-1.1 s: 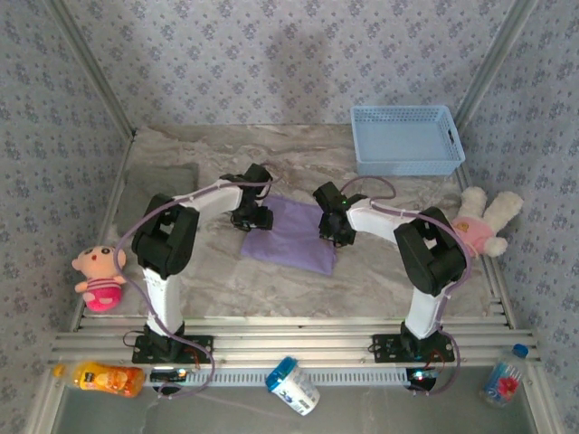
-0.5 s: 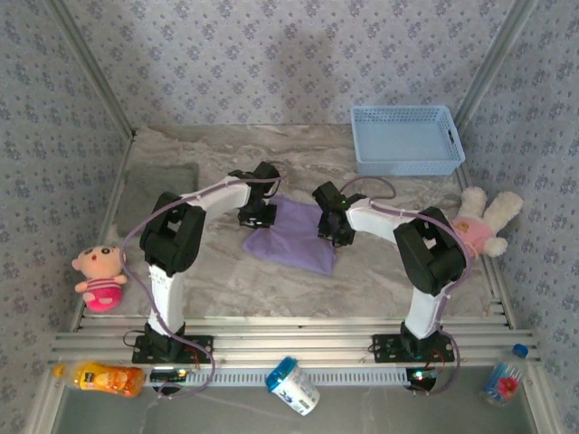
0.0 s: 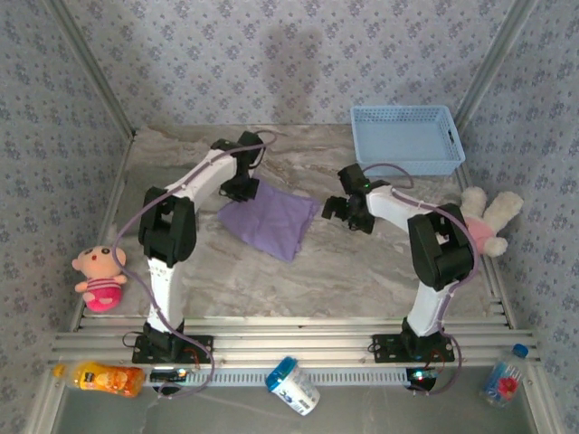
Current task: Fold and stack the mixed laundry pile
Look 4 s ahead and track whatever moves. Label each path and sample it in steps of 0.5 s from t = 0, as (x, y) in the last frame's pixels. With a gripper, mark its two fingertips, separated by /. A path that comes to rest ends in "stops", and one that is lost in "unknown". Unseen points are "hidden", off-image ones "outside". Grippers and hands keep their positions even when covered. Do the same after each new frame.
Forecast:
folded purple cloth: (270, 219) (240, 195) (217, 185) (189, 190) (172, 193) (164, 195) (163, 196) (163, 196) (163, 191)
robot's left gripper: (240, 199)/(241, 199) (214, 171)/(215, 171) (194, 158)/(195, 158) (166, 163)/(167, 163) (139, 165)/(140, 165) (103, 179)/(138, 176) (137, 196)/(169, 185) (161, 218)/(192, 212) (159, 213)/(190, 208)
robot's right gripper: (330, 216)/(358, 226) (336, 187)/(364, 198) (335, 191)/(362, 201) (333, 196)/(361, 205) (332, 201)/(361, 210) (334, 201)/(362, 208) (360, 207)/(391, 211) (389, 215)/(420, 218) (389, 210)/(420, 213)

